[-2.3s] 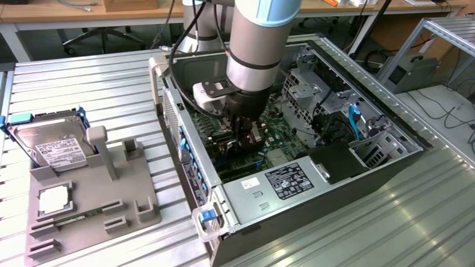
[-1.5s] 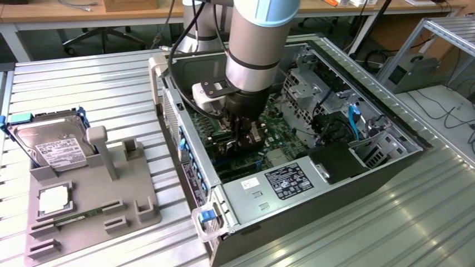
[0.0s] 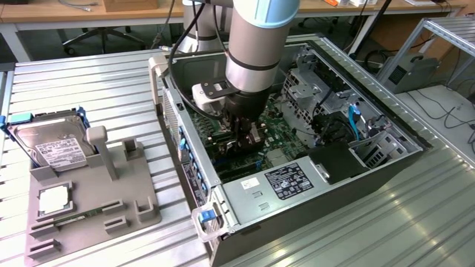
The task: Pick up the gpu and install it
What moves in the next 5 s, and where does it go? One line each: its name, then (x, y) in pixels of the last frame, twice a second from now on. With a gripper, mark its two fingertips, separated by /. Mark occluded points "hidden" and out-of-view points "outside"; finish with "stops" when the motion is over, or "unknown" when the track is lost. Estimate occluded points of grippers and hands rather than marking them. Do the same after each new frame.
robot gripper: (239, 147)/(237, 143) (239, 148)/(237, 144) (238, 148)/(237, 145) (239, 150)/(236, 141) (240, 147)/(236, 136) (240, 142)/(237, 131) (243, 124)/(238, 113) (243, 117)/(239, 106) (240, 114)/(238, 108) stops

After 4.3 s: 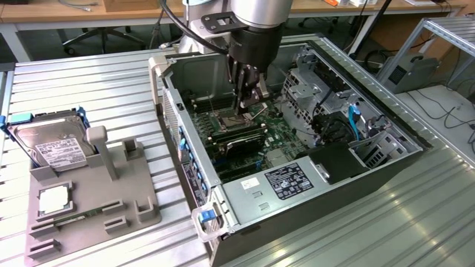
robot gripper: (238, 113)/(237, 109) (238, 113)/(237, 109) (238, 112)/(237, 109) (238, 112)/(237, 109) (238, 112)/(237, 109) (237, 116)/(236, 113) (236, 120)/(235, 117) (235, 124)/(233, 121) (233, 127)/(231, 124) (231, 130)/(230, 127) (231, 133)/(229, 130)

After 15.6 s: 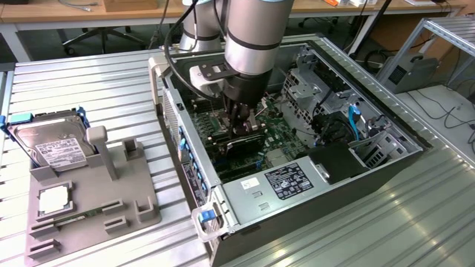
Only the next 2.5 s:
robot gripper: (231, 139)/(229, 136) (232, 135)/(230, 132) (233, 131)/(231, 128) (234, 127)/(232, 124) (235, 123)/(233, 121) (236, 122)/(235, 119)

